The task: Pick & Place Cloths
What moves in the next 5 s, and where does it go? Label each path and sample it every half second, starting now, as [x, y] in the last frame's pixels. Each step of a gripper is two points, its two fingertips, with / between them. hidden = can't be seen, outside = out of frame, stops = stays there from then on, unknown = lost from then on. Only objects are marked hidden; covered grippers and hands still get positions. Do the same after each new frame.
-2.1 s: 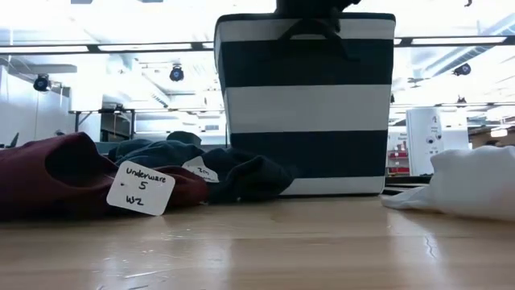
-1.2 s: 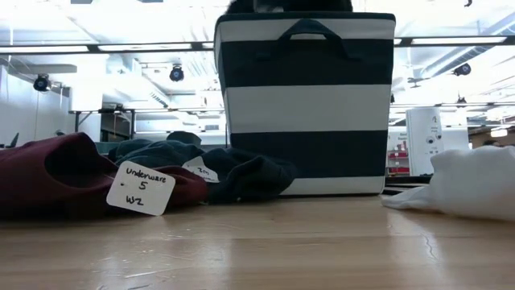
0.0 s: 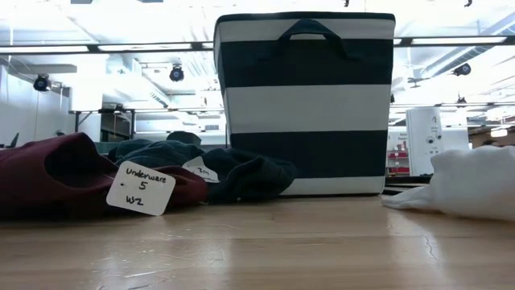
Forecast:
white sock: [471, 184] [471, 184] [471, 185] [468, 188] [453, 184] [444, 149] [417, 68] [358, 24] [315, 16] [316, 14] [315, 11]
right gripper: outside outside [461, 74]/[507, 71] [470, 153]/[506, 161] [443, 138]/[466, 158] [435, 68]/[449, 76] outside outside outside outside outside

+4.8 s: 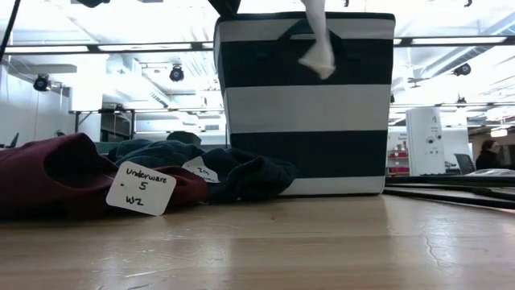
white sock: [316, 12] [312, 10] [257, 3] [195, 22] [171, 71] [164, 97] [162, 111] hidden hidden hidden hidden
dark teal cloth with tag: [211, 172] [211, 172] [211, 172] [211, 172] [211, 172] [211, 172] [211, 172] [211, 172] [211, 172] [207, 166] [201, 155]
left gripper: outside outside outside [175, 11]/[180, 6] [165, 57]/[169, 53] [154, 78]/[165, 76] [152, 90]/[167, 88] [160, 102]/[171, 97] [168, 114]/[175, 105] [169, 111]/[175, 103] [164, 99]/[171, 93]
right gripper: outside outside outside [417, 14]/[425, 22] [414, 17]/[421, 24] [409, 10]/[416, 17] [406, 6]/[413, 13] [404, 7]/[411, 14] [402, 9]/[409, 16] [402, 14]/[408, 21] [402, 21]/[408, 28]

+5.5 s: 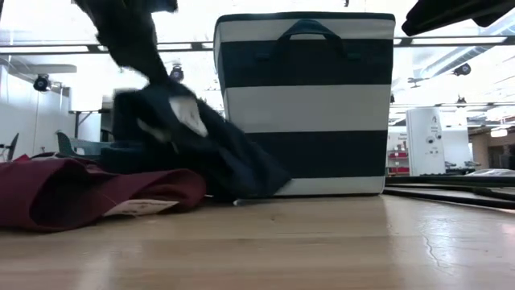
dark teal cloth with tag: [195, 143] [108, 83] [21, 22] hidden hidden hidden hidden hidden hidden hidden hidden
left gripper: [159, 87]/[167, 84] outside outside outside outside outside outside outside outside [152, 90]/[163, 86] [149, 138]/[158, 136]
right gripper: [402, 28]/[409, 35] [402, 35]/[408, 42] [401, 42]/[407, 49] [412, 45]/[418, 52] [425, 47]/[431, 53] [439, 49]/[444, 55] [440, 50]/[446, 56] [444, 63]/[449, 68] stops

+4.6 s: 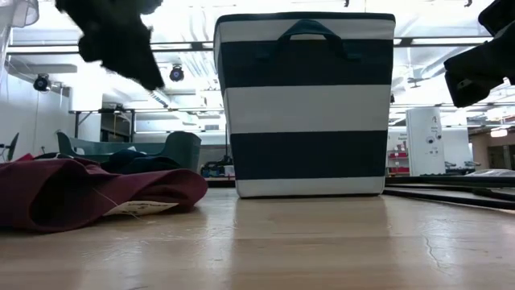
navy underwear with gray waistband: [126, 172] [126, 172] [124, 177] [117, 169] [97, 111] [14, 81] hidden hidden hidden hidden hidden
clear plastic bin: [8, 34] [8, 34] [8, 34] [8, 34] [8, 34] [8, 34] [8, 34] [8, 34] [9, 39] [18, 77] [14, 71]
left gripper: [152, 90]/[163, 86] [148, 150]/[156, 149] [122, 182]/[131, 180] [109, 157]/[117, 155] [97, 61]/[105, 59] [23, 6]/[31, 4] outside outside outside outside outside

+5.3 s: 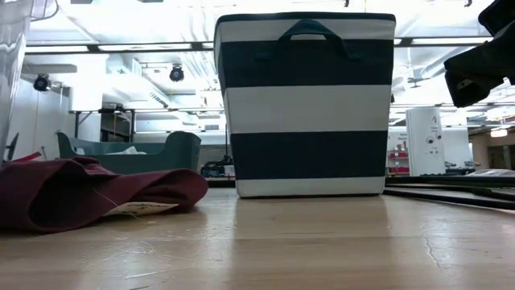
maroon underwear with tag: [87, 194] [87, 194] [87, 194] [87, 194] [86, 195] [84, 182] [79, 109] [74, 36] hidden hidden hidden
clear plastic bin: [11, 68] [11, 68] [11, 68] [11, 68] [11, 68] [11, 67] [10, 59] [9, 51] [8, 48] [8, 48] [8, 56]
left gripper: outside outside outside [128, 94]/[136, 75] [117, 171]/[130, 163] [97, 195]/[107, 192] outside outside outside outside outside

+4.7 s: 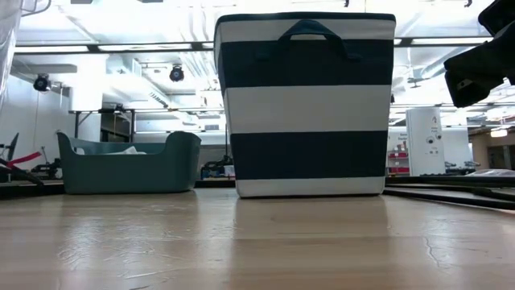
clear plastic bin: [8, 48] [8, 60] [13, 86] [16, 101] stops
left gripper: outside outside outside outside outside outside [64, 14]/[56, 16] [77, 27]/[68, 28] [80, 35]/[70, 36] [80, 39]/[70, 39] [80, 39]/[70, 39]

